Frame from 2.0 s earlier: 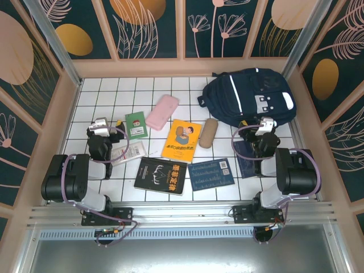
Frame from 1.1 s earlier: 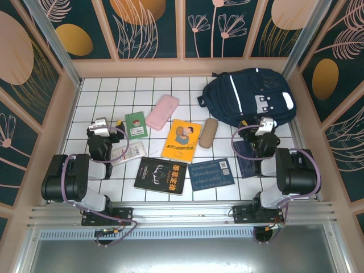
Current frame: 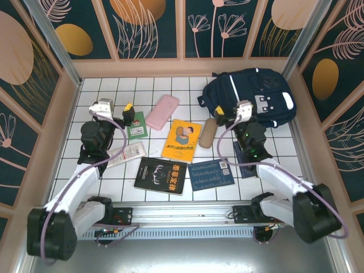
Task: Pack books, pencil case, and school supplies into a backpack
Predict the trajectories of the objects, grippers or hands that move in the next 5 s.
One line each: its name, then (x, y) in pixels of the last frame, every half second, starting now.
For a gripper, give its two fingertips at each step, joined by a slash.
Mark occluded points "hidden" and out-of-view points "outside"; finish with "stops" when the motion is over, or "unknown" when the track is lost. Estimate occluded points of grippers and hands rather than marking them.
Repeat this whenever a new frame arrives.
navy backpack: (249, 98) (249, 98) (249, 98) (249, 98) (230, 98) (199, 99) (183, 118) (210, 123) (210, 126) (209, 124) (209, 118)
robot's left gripper: (106, 99)/(129, 102) (112, 102)/(132, 98) (127, 122)/(145, 116) (128, 121)/(145, 116) (123, 121)/(141, 115) (117, 121)/(136, 114) (118, 123)/(137, 116) (130, 123)/(147, 116) (163, 109)/(181, 105) (176, 118)/(187, 117) (183, 115)/(184, 115)
robot's right gripper: (220, 107)/(242, 101) (221, 81)/(243, 83) (203, 90)/(222, 90) (202, 91)/(214, 90) (206, 92)/(208, 91) (162, 106)/(163, 104) (166, 144)/(167, 142) (187, 149)/(192, 141) (223, 119)/(243, 122) (229, 139)/(239, 149) (232, 135)/(233, 135)

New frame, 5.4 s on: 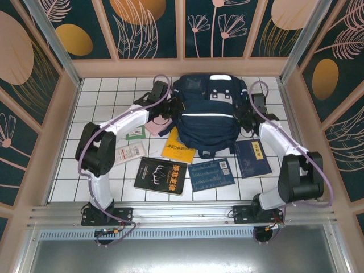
navy backpack: (208, 114) (209, 115) (211, 117) (212, 119) (210, 116) (210, 112) (213, 111) (217, 111) stops
robot's left gripper: (183, 108)/(184, 108) (192, 114)/(193, 113) (183, 112)/(195, 109) (161, 115)/(174, 113) (163, 117)/(175, 116) (163, 115)/(175, 115) (169, 117)/(179, 119) (184, 124)/(191, 125) (183, 123)/(189, 122) (188, 121)/(192, 120) (191, 119)/(192, 119)
robot's right gripper: (237, 116)/(237, 116) (231, 94)/(244, 103) (221, 96)/(234, 101) (225, 126)/(232, 136) (225, 125)/(229, 132) (230, 121)/(230, 122) (236, 110)/(236, 111) (237, 107)/(237, 107) (237, 102)/(237, 102) stops

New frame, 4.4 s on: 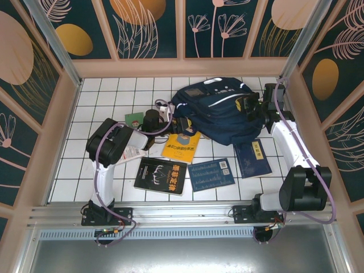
navy backpack: (220, 110) (220, 110) (215, 114) (212, 117) (212, 118) (210, 117) stops
robot's left gripper: (186, 123)/(191, 122) (192, 118)/(192, 118) (187, 125)/(187, 125) (186, 130)/(186, 130) (186, 130)/(186, 130) (188, 131)/(188, 131) (190, 137)/(190, 137) (196, 148)/(198, 149) (213, 149)/(215, 150) (210, 149)/(215, 152) (177, 123)/(187, 121)
robot's right gripper: (237, 101)/(237, 101) (237, 100)/(237, 101) (237, 108)/(237, 108) (235, 115)/(244, 126) (228, 144)/(234, 153) (223, 142)/(223, 142) (225, 140)/(225, 140) (225, 139)/(225, 139) (223, 138)/(223, 138) (226, 133)/(229, 139) (196, 139)/(205, 140)

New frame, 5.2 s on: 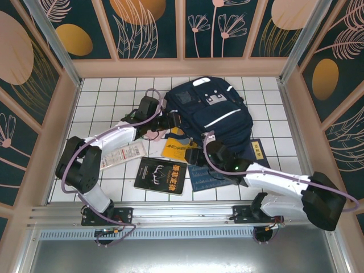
navy backpack: (209, 115) (209, 115) (209, 114) (214, 110) (218, 108) (224, 106) stops
robot's left gripper: (171, 122)/(180, 119) (168, 122)/(176, 119) (168, 122)/(177, 119) (169, 118)/(180, 115) (175, 115)/(185, 110) (183, 112)/(191, 105) (186, 111)/(186, 110) (188, 107)/(188, 107) stops
robot's right gripper: (185, 152)/(194, 151) (186, 146)/(195, 147) (183, 143)/(192, 144) (206, 133)/(218, 137) (225, 128)/(235, 134) (225, 128)/(232, 134) (224, 128)/(232, 132) (217, 140)/(226, 145) (213, 135)/(223, 142) (213, 130)/(218, 134) (216, 131)/(219, 133)

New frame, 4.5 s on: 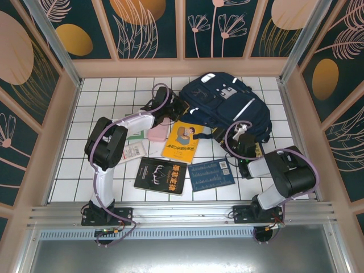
robot's right gripper: (213, 130)/(218, 134) (216, 131)/(219, 133) (220, 136)/(220, 136) (222, 141)/(222, 141) (217, 136)/(225, 139) (217, 133)/(224, 137) (217, 133)/(225, 137) (213, 133)/(219, 136) (212, 140)/(220, 144) (211, 139)/(217, 144) (212, 135)/(215, 137)

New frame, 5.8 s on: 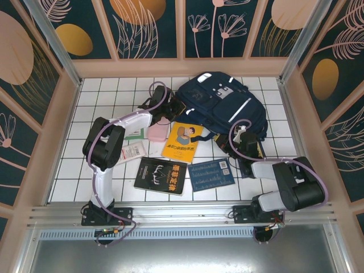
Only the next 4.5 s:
navy backpack: (222, 105) (220, 106) (217, 106) (210, 106) (200, 106) (193, 109) (191, 112) (192, 111) (192, 111) (189, 112)
pink pencil case: (158, 123) (158, 123) (158, 123) (156, 123) (154, 123) (153, 123) (153, 123) (153, 123) (152, 124) (150, 125)
robot's left gripper: (184, 106)/(184, 106) (181, 107)/(181, 107) (178, 106)/(178, 106) (174, 105)/(174, 104) (157, 93)/(165, 85) (156, 121)/(163, 113) (167, 130)/(172, 123) (172, 126)/(172, 126) (171, 118)/(171, 117) (164, 113)/(164, 112)
robot's right gripper: (216, 138)/(216, 138) (219, 141)/(219, 141) (226, 141)/(226, 141) (236, 139)/(237, 139) (213, 134)/(213, 134) (188, 139)/(188, 139) (181, 143)/(181, 143) (179, 144)/(179, 144) (185, 144)/(185, 144) (203, 141)/(203, 141)

